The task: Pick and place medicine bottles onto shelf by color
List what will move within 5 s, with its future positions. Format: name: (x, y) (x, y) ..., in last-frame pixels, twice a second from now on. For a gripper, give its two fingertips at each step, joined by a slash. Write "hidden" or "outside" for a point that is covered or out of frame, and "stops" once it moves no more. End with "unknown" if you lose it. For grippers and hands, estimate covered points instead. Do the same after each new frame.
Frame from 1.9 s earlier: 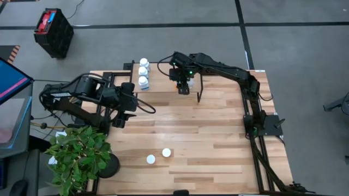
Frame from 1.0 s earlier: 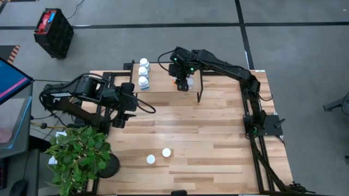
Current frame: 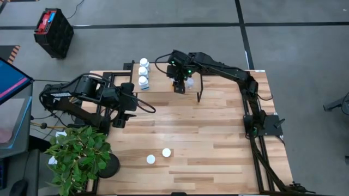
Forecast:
robot's left gripper: (138, 105)/(136, 115) (138, 105)/(136, 115) (138, 105)/(136, 115) (138, 105)/(136, 115) (142, 102)/(141, 112) (175, 96)/(175, 106) (182, 97)/(181, 105) (178, 91)/(179, 96) (174, 84)/(175, 88) (173, 82)/(174, 85) (180, 79)/(181, 83)
robot's right gripper: (172, 86)/(173, 77) (171, 85)/(172, 74) (168, 82)/(168, 71) (178, 99)/(177, 88) (188, 102)/(188, 99) (218, 99)/(218, 98) (237, 106)/(237, 106) (234, 111)/(234, 110) (232, 112)/(232, 112) stops

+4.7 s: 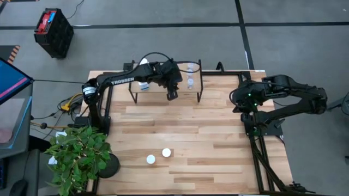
robot's left gripper: (177, 84)/(178, 88) (177, 75)/(179, 78) (171, 71)/(173, 74) (175, 78)/(177, 82) (164, 113)/(163, 118) (155, 125)/(154, 135) (158, 137)/(155, 148) (155, 145)/(149, 156) (154, 148)/(151, 160) (155, 155)/(152, 167) (154, 157)/(151, 171)
robot's right gripper: (232, 112)/(232, 112) (232, 112)/(232, 111) (232, 112)/(232, 111) (232, 112)/(232, 111) (231, 112)/(231, 111) (227, 113)/(227, 112) (233, 126)/(233, 126) (235, 140)/(235, 139) (229, 149)/(229, 148) (226, 151)/(226, 150) (226, 151)/(226, 150)

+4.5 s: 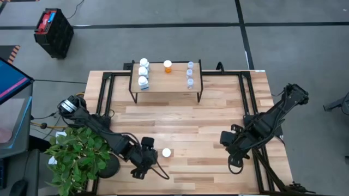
robot's left gripper: (155, 155)/(152, 167) (154, 157)/(151, 171) (153, 151)/(151, 165) (153, 152)/(151, 166) (154, 152)/(152, 164) (154, 153)/(153, 159) (163, 133)/(160, 140) (171, 83)/(171, 90) (169, 74)/(170, 80) stops

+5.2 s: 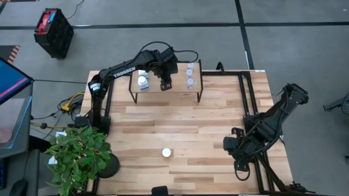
robot's left gripper: (169, 74)/(170, 81) (170, 71)/(172, 80) (174, 83)/(174, 93) (166, 128)/(161, 139) (155, 134)/(151, 145) (155, 129)/(151, 141) (158, 124)/(155, 135) (163, 123)/(160, 135) (163, 124)/(161, 136) (163, 126)/(161, 137) (167, 131)/(166, 143)
robot's right gripper: (229, 156)/(229, 155) (229, 156)/(229, 155) (229, 156)/(229, 155) (226, 160)/(226, 159) (229, 154)/(229, 153) (203, 123)/(203, 123) (207, 116)/(207, 116) (214, 116)/(214, 116) (217, 109)/(217, 108) (220, 97)/(220, 97) (220, 97)/(220, 97)

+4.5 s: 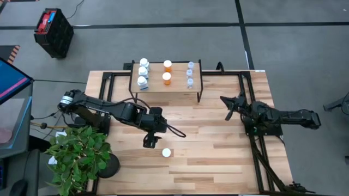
orange pill bottle with white cap: (166, 152) hidden hidden hidden hidden hidden hidden hidden hidden (167, 87) (166, 85)
robot's left gripper: (163, 126)/(161, 137) (167, 131)/(166, 143) (168, 140)/(166, 152) (169, 146)/(167, 158) (169, 146)/(167, 157) (170, 147)/(168, 158) (170, 148)/(168, 156) (171, 139)/(169, 146) (173, 96)/(172, 103) (168, 83)/(168, 90) (168, 80)/(168, 87)

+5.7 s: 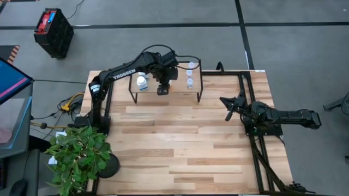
robot's left gripper: (168, 79)/(168, 87) (170, 76)/(170, 85) (175, 75)/(176, 85) (171, 84)/(172, 94) (165, 96)/(163, 108) (138, 86)/(139, 100) (139, 100)/(139, 110) (139, 108)/(139, 118) stops

